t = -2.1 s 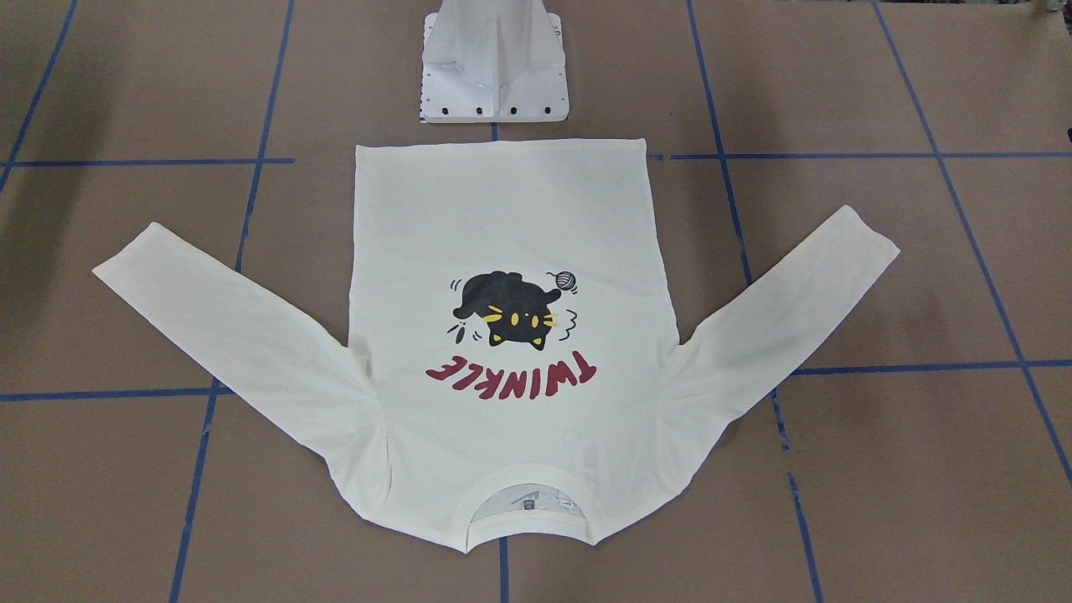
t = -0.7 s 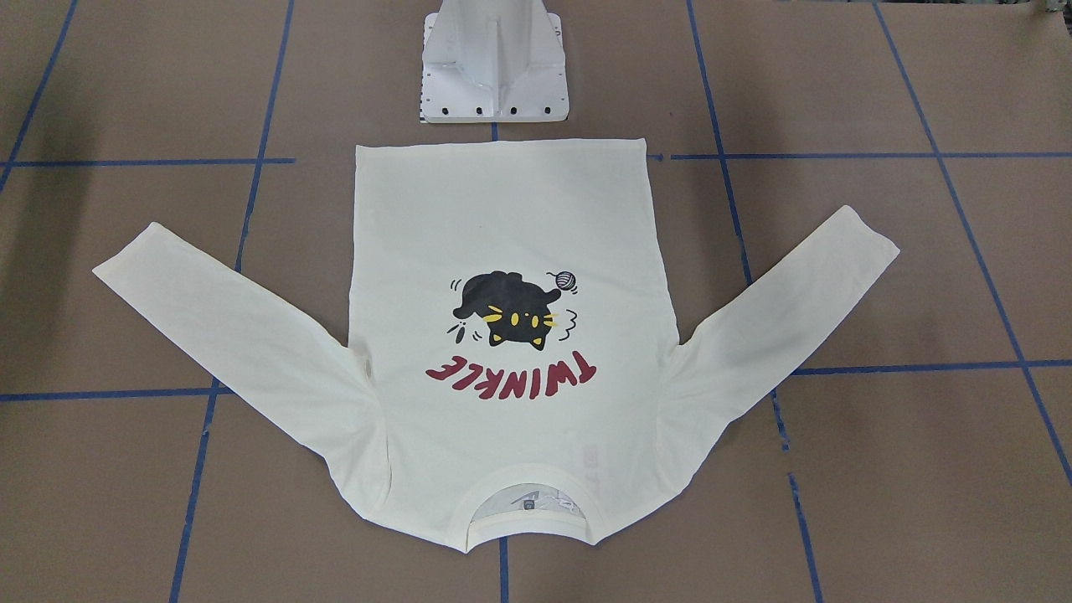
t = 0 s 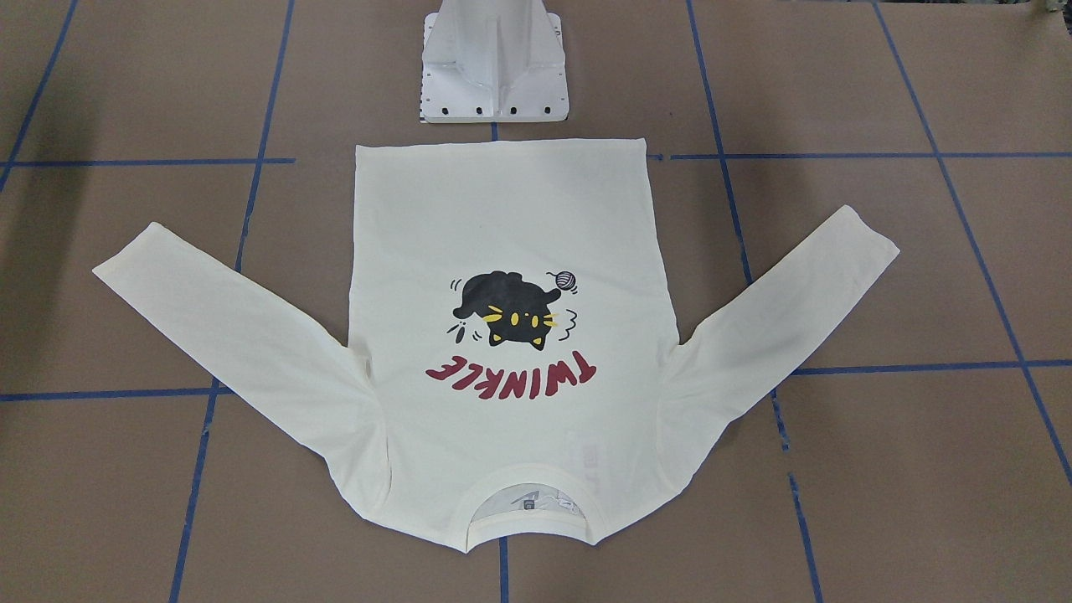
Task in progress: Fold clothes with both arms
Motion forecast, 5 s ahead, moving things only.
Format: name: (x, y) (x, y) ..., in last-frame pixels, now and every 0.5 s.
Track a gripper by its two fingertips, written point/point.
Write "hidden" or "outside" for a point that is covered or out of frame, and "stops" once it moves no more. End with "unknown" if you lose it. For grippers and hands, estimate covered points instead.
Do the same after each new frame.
cream long-sleeve shirt with black cat print: (507, 347) (507, 347) (507, 347) (507, 347) (507, 347) (507, 347) (507, 347) (511, 348) (520, 350) (529, 352) (536, 350)
robot's right gripper: outside outside (44, 251)/outside (109, 257)/(78, 257) (108, 269)/(80, 268) (114, 279)/(86, 278) (113, 278)/(93, 278) (130, 283)/(129, 283) (227, 297)/(226, 298) (320, 345)/(319, 345) (469, 379)/(467, 379)

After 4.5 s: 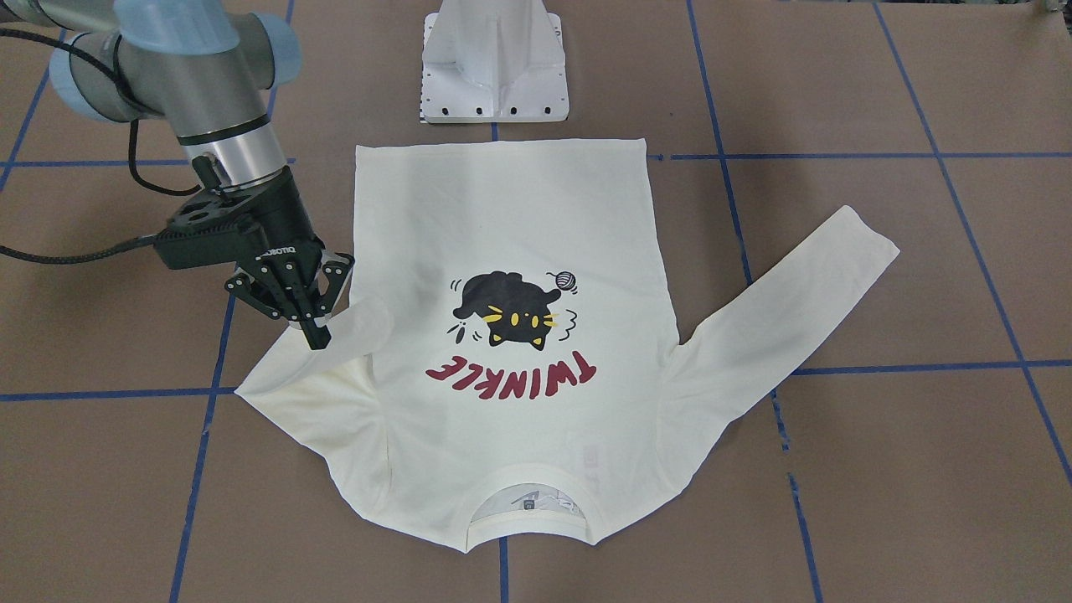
robot's left gripper: outside outside outside outside outside outside outside outside outside/(1059, 186) (1010, 221)/(947, 193) (934, 223)/(878, 198)
robot's right gripper: (322, 346)/(321, 346) (474, 379)/(472, 379) (602, 351)/(601, 351) (661, 322)/(660, 322) (679, 311)/(678, 311) (668, 320)/(664, 319) (693, 321)/(639, 318) (631, 346)/(548, 335) (365, 365)/(274, 366) (97, 356)/outside outside

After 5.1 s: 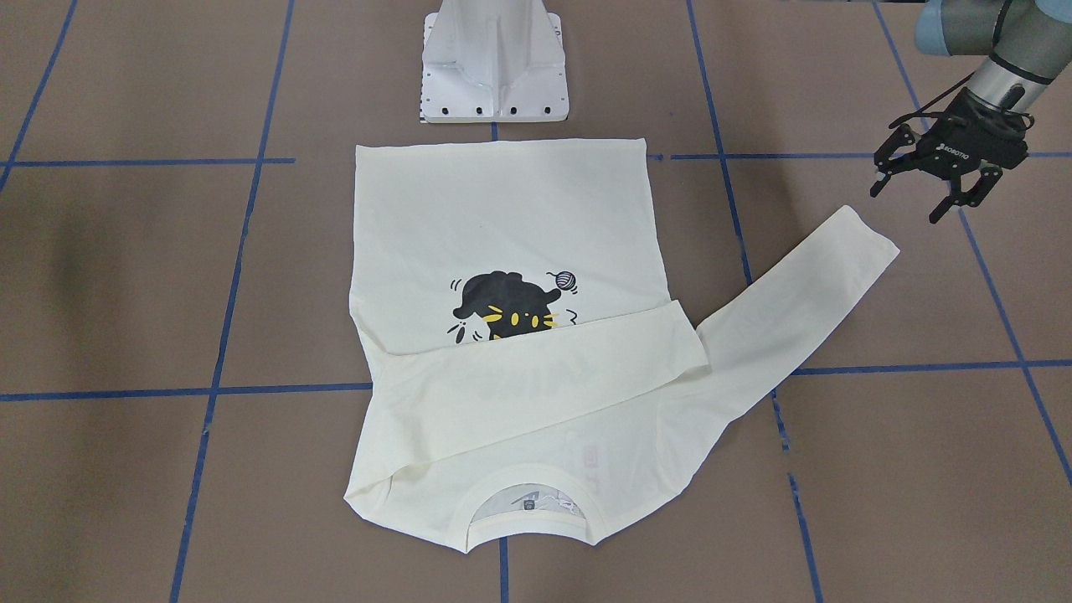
robot's left gripper: (929, 222)/(874, 198) (893, 219)/(843, 196) (879, 222)/(836, 203) (876, 224)/(839, 208) (873, 225)/(838, 210) (863, 224)/(843, 216) (852, 222)/(850, 221) (867, 227)/(835, 213) (870, 228)/(832, 211) (867, 230)/(832, 215) (850, 227)/(843, 224)

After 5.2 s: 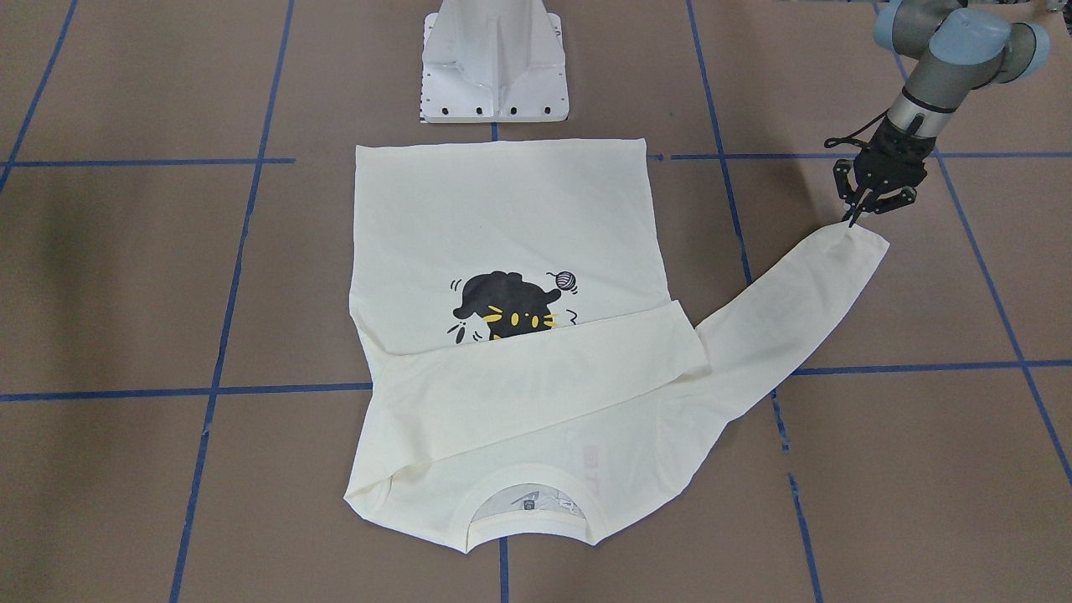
cream long-sleeve shirt with black cat print: (548, 345) (545, 348) (535, 350) (527, 349) (520, 348) stops
robot's left gripper: (846, 226)/(844, 225) (842, 256)/(839, 255) (799, 323)/(796, 322) (702, 353)/(699, 352) (531, 373)/(527, 372) (441, 354)/(438, 353) (413, 347)/(410, 346) (405, 341)/(362, 322) (459, 344)/(398, 316) (591, 315)/(530, 281) (712, 299)/(647, 268)
robot's right gripper: outside outside outside outside outside outside outside outside outside (114, 326)/(29, 348) (313, 316)/(235, 324)

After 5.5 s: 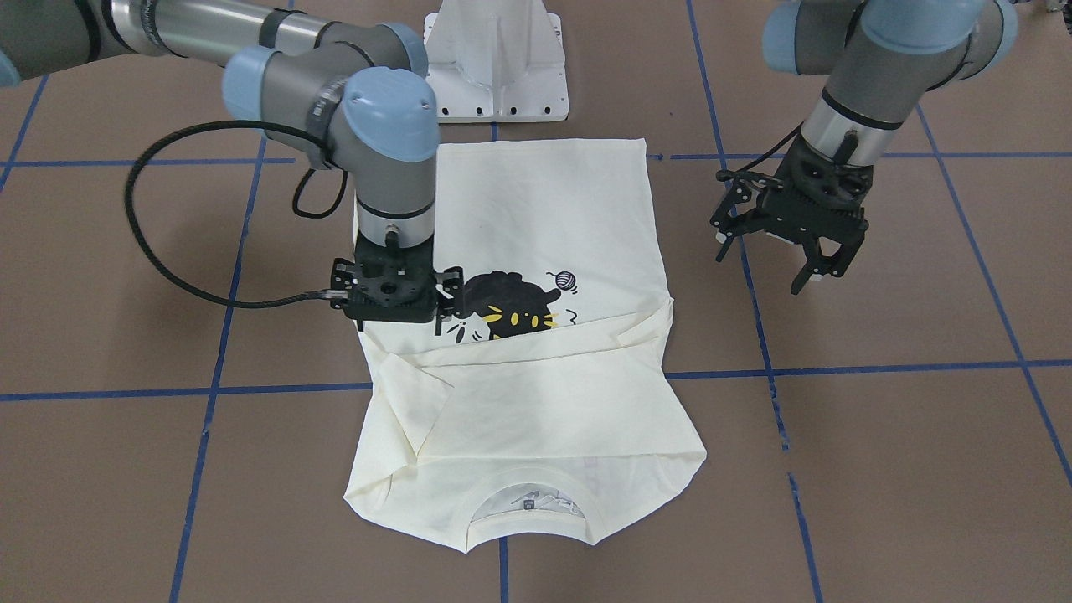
robot's left gripper: (785, 291)/(717, 261) (829, 287)/(759, 258) stops
robot's right gripper: (428, 328)/(358, 325) (468, 359)/(409, 356) (455, 378)/(412, 377) (460, 391)/(424, 391) (459, 390)/(426, 391) (458, 387)/(425, 388) (455, 387)/(424, 388) (449, 388)/(424, 389) (436, 391)/(435, 391) (413, 401)/(413, 401) (354, 415)/(352, 416)

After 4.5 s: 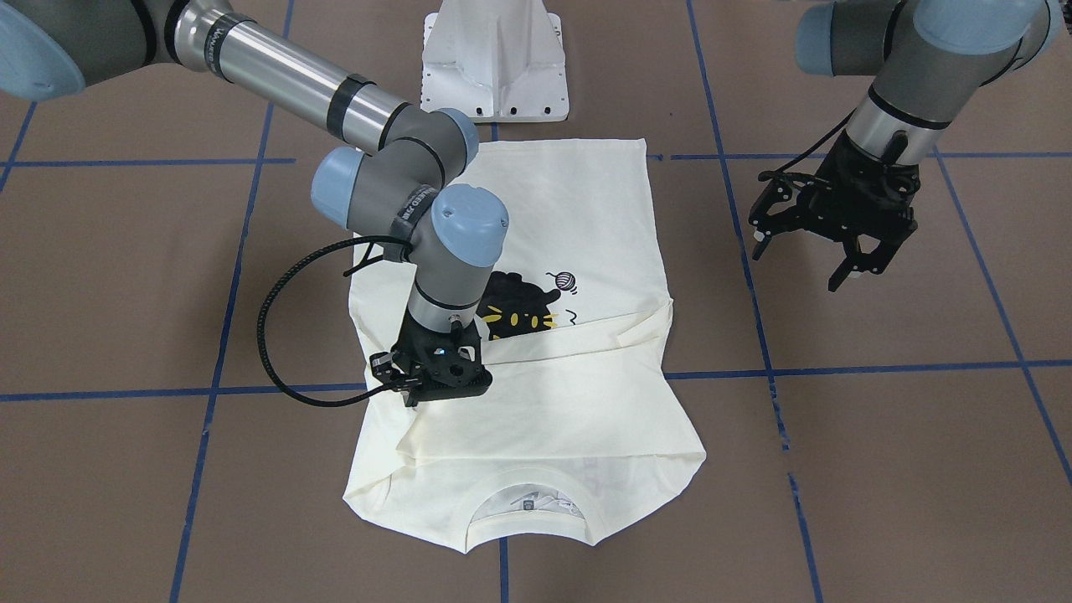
robot's left gripper: (827, 287)/(758, 258) (826, 286)/(756, 257) (824, 286)/(755, 256) (818, 275)/(748, 250) (770, 219)/(707, 200) (700, 175)/(653, 165) (652, 155)/(622, 155) (654, 151)/(626, 153) (653, 149)/(625, 150) (647, 146)/(622, 147) (644, 146)/(623, 147)
robot's right gripper: (412, 401)/(411, 401) (353, 416)/(351, 416) (361, 419)/(328, 424) (402, 372)/(330, 383) (398, 233)/(333, 238) (402, 143)/(348, 143) (405, 124)/(357, 126) stops

